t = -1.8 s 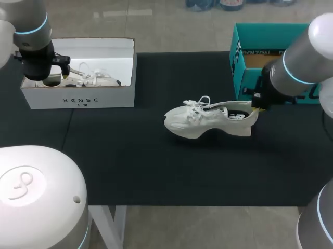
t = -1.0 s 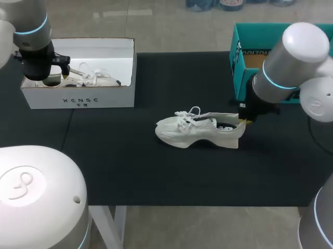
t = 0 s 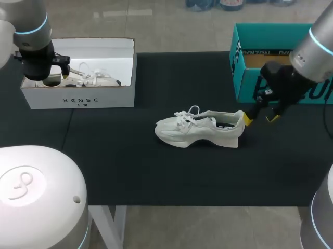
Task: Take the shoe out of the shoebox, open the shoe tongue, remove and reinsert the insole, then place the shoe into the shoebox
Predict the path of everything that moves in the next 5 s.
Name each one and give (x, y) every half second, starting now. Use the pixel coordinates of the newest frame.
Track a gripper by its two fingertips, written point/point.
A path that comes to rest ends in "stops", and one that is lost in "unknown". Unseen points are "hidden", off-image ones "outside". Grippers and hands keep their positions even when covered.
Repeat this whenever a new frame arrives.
robot's right gripper: (246, 124)/(267, 120) (261, 130)/(270, 119) (277, 131)/(272, 113) (283, 136)/(269, 111) (279, 140)/(271, 116) (270, 145)/(269, 123) (267, 144)/(266, 122) (266, 146)/(266, 125) (258, 145)/(257, 124) (250, 142)/(248, 121) (240, 141)/(237, 121)

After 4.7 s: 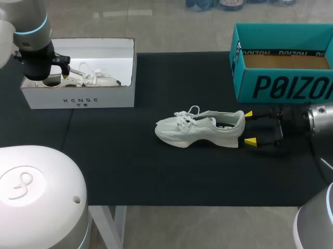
robot's left gripper: (63, 76)/(36, 74) (63, 76)/(36, 74) (63, 76)/(36, 74) (63, 76)/(36, 74) (63, 76)/(36, 74) (63, 76)/(36, 74) (101, 81)/(73, 83) (110, 78)/(83, 80) (141, 86)/(119, 97) (143, 84)/(132, 102) (142, 92)/(144, 113)
robot's right gripper: (245, 141)/(243, 120) (238, 141)/(235, 122) (233, 143)/(230, 124) (232, 144)/(229, 125) stops

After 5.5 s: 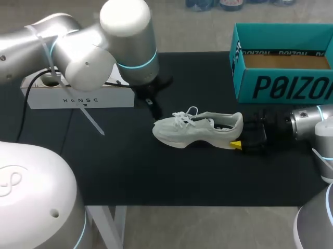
robot's left gripper: (143, 99)/(157, 118) (136, 103)/(159, 114) (155, 122)/(181, 121) (172, 115)/(199, 114) (188, 116)/(214, 118) (191, 120)/(216, 121) (194, 121)/(210, 122) (193, 117)/(194, 117) (175, 111)/(176, 110) (176, 116)/(186, 113) (171, 114)/(172, 114)

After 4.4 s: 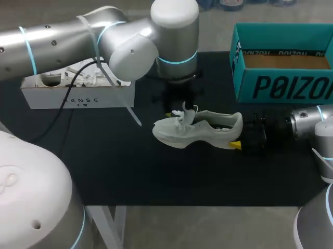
robot's left gripper: (173, 115)/(186, 113) (174, 114)/(175, 113) (170, 113)/(180, 111) (177, 111)/(203, 117) (179, 109)/(198, 126) (193, 109)/(199, 132) (213, 123)/(211, 128) (215, 127)/(215, 127) (209, 135)/(209, 135) (212, 132)/(210, 139) (211, 133)/(210, 138)

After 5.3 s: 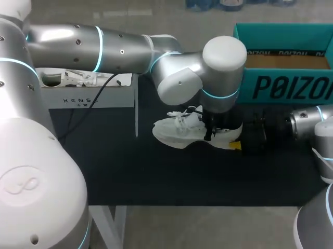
blue and black insole: (198, 132) hidden hidden hidden (220, 128) (237, 118) (240, 98) (223, 92) (206, 86) (206, 57) (227, 51)
robot's left gripper: (211, 135)/(211, 136) (211, 131)/(211, 132) (212, 124)/(211, 124) (210, 121)/(209, 121) (227, 126)/(227, 127) (256, 119)/(256, 120) (243, 88)/(243, 89) (204, 74)/(204, 74) (201, 74)/(201, 75) (198, 40)/(198, 40) (220, 33)/(219, 33)

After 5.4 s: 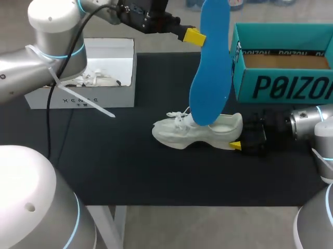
blue and black insole: (212, 61) (195, 68) (195, 68) (195, 68) (195, 68) (195, 68) (194, 67) (194, 65) stops
robot's left gripper: (203, 41)/(203, 41) (186, 46)/(186, 46) (186, 47)/(186, 47) (186, 46)/(186, 46) (186, 46)/(186, 46) (186, 46)/(186, 46) (186, 46)/(186, 46) (186, 40)/(186, 40) stops
robot's right gripper: (230, 145)/(227, 128) (230, 145)/(227, 128) (232, 145)/(230, 126) (252, 141)/(252, 120) (269, 128)/(265, 106) (253, 125)/(248, 104) (257, 125)/(251, 104) (254, 122)/(248, 101) (240, 119)/(237, 97) (229, 123)/(229, 102) (225, 125)/(223, 112)

